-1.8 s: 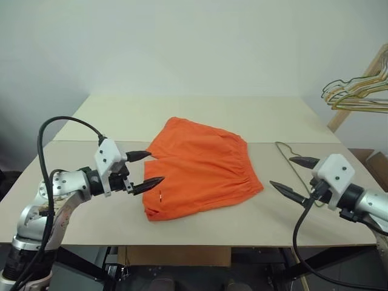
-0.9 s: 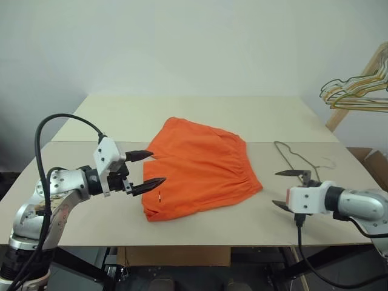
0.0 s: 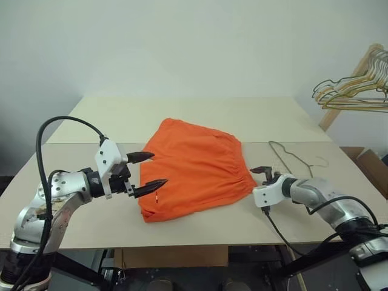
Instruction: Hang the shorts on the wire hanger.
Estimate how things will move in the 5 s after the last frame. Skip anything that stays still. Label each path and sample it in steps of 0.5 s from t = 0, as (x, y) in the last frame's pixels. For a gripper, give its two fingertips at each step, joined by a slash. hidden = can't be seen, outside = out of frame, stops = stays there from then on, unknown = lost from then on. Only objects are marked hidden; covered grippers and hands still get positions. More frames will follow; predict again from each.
orange shorts: (196, 170) (190, 170) (189, 169) (188, 168) (187, 168) (187, 174) (186, 183) (186, 193) stops
left gripper: (155, 155)/(169, 179) (153, 159)/(167, 184) (144, 184)/(146, 212) (140, 194)/(138, 218) (140, 195)/(139, 205) (140, 192)/(139, 203) (141, 185)/(139, 207) (142, 178)/(138, 211) (154, 156)/(159, 188) (164, 152)/(171, 183) (174, 148)/(183, 177)
right gripper: (249, 170)/(253, 193) (246, 184)/(247, 189) (243, 186)/(245, 191) (242, 187)/(244, 192) (241, 188)/(243, 193) (250, 185)/(251, 195) (268, 178)/(265, 196) (285, 172)/(280, 198) (300, 166)/(289, 186) (302, 175)/(295, 188) (305, 184)/(302, 189)

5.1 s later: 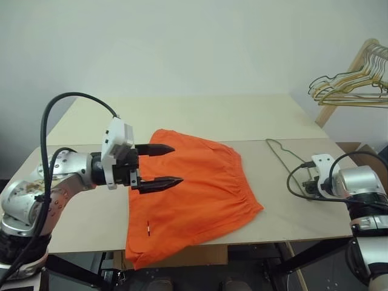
green wire hanger: (296, 167) (296, 167) (296, 167) (296, 173) (296, 179) (300, 179) (293, 176) (270, 146) (244, 110) (215, 110) (211, 108)
left gripper: (175, 150)/(184, 179) (176, 152)/(185, 182) (176, 152)/(184, 184) (177, 155)/(184, 187) (179, 159)/(186, 192) (179, 159)/(186, 192) (175, 162)/(181, 194) (168, 146)/(176, 174) (161, 126)/(172, 149) (152, 122)/(162, 144) (159, 131)/(169, 151)
right gripper: (305, 181)/(302, 186) (302, 184)/(299, 188) (298, 192)/(296, 195) (299, 199)/(296, 202) (295, 203)/(293, 206) (299, 199)/(297, 201) (290, 196)/(288, 198) (279, 170)/(278, 172) (270, 138)/(269, 141) (251, 127)/(250, 130) (249, 122)/(248, 125)

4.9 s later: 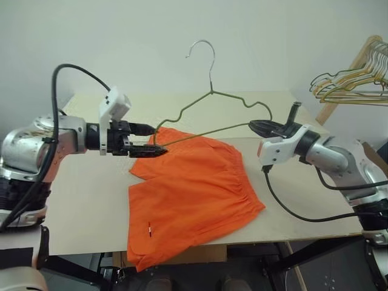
green wire hanger: (212, 107) (209, 109) (208, 109) (204, 124) (210, 134) (215, 136) (239, 148) (284, 166) (310, 183) (297, 186) (285, 190)
left gripper: (157, 130)/(168, 150) (165, 135)/(173, 152) (167, 142)/(170, 150) (163, 150)/(164, 154) (165, 153)/(167, 157) (169, 154)/(171, 158) (169, 143)/(176, 158) (178, 140)/(186, 169) (192, 158)/(196, 190) (191, 161)/(195, 193) (190, 164)/(194, 197)
right gripper: (249, 122)/(248, 126) (247, 122)/(246, 125) (246, 121)/(245, 124) (249, 128)/(248, 150) (248, 137)/(247, 164) (245, 148)/(244, 160) (265, 174)/(263, 177) (297, 202)/(295, 204) (310, 220)/(309, 222) (301, 221)/(300, 224) (292, 223)/(291, 226)

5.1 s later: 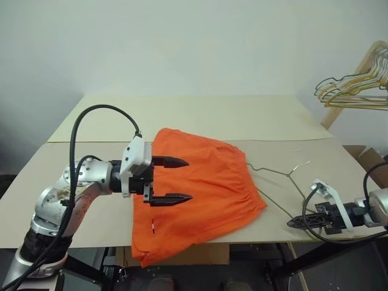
orange shorts: (191, 193) (190, 192) (191, 191) (189, 190) (186, 190) (184, 190) (183, 190) (184, 189) (185, 186) (182, 186) (174, 193)
green wire hanger: (281, 189) (267, 182) (261, 177) (258, 174) (263, 176) (261, 175) (254, 171) (250, 165) (248, 156) (239, 152) (224, 154)
left gripper: (189, 164)/(193, 197) (186, 163)/(190, 196) (184, 163)/(188, 196) (183, 165)/(186, 198) (181, 167)/(183, 199) (180, 166)/(181, 199) (179, 166)/(180, 200) (178, 167)/(180, 200) (178, 168)/(180, 201) (179, 162)/(177, 194) (180, 153)/(174, 182)
right gripper: (287, 222)/(287, 225) (274, 215)/(273, 217) (266, 207)/(266, 209) (260, 201)/(259, 203) (270, 205)/(269, 207) (269, 206)/(268, 208) (262, 201)/(261, 204) (256, 195)/(255, 197) (250, 186)/(250, 187) (247, 179)/(246, 181) (244, 178)/(243, 180)

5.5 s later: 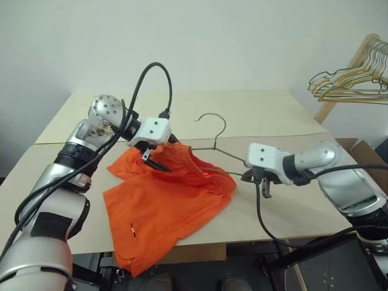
green wire hanger: (209, 157) (206, 158) (203, 165) (200, 168) (200, 168) (201, 167) (198, 162) (196, 154) (194, 153) stops
left gripper: (181, 144)/(171, 170) (174, 155)/(172, 163) (174, 154)/(173, 158) (173, 155)/(172, 159) (172, 157)/(170, 161) (170, 158)/(169, 162) (169, 154)/(168, 169) (168, 153)/(163, 175) (167, 162)/(165, 170) (168, 160)/(166, 164) (168, 157)/(167, 161)
right gripper: (242, 176)/(241, 179) (239, 174)/(238, 177) (252, 165)/(247, 183) (254, 163)/(246, 186) (238, 164)/(230, 181) (225, 172)/(222, 178) (220, 169)/(219, 172) (220, 158)/(218, 162) (220, 155)/(218, 159) (219, 156)/(217, 160) (232, 145)/(225, 160)

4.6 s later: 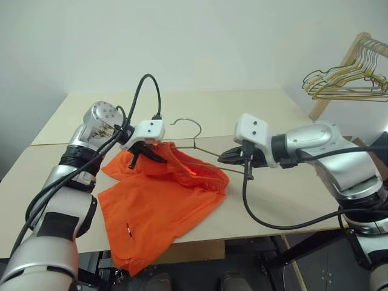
orange shorts: (160, 201) (160, 200) (161, 199) (161, 199) (160, 199) (160, 199) (167, 201) (177, 203) (181, 204) stops
green wire hanger: (193, 154) (193, 152) (193, 146) (195, 146) (194, 147) (195, 149) (189, 152) (182, 157) (185, 159) (189, 169) (189, 175)
left gripper: (168, 159)/(167, 162) (168, 157)/(167, 161) (168, 155)/(167, 159) (170, 155)/(169, 159) (170, 156)/(169, 159) (171, 157)/(169, 161) (166, 159)/(165, 163) (159, 163)/(158, 167) (161, 167)/(159, 171) (161, 169)/(159, 172) (158, 170)/(157, 173)
right gripper: (219, 156)/(217, 160) (235, 142)/(227, 160) (294, 160)/(279, 179) (232, 193)/(218, 204) (224, 190)/(211, 200) (214, 189)/(206, 195) (223, 190)/(221, 193) (235, 188)/(234, 190) (239, 187)/(238, 190) stops

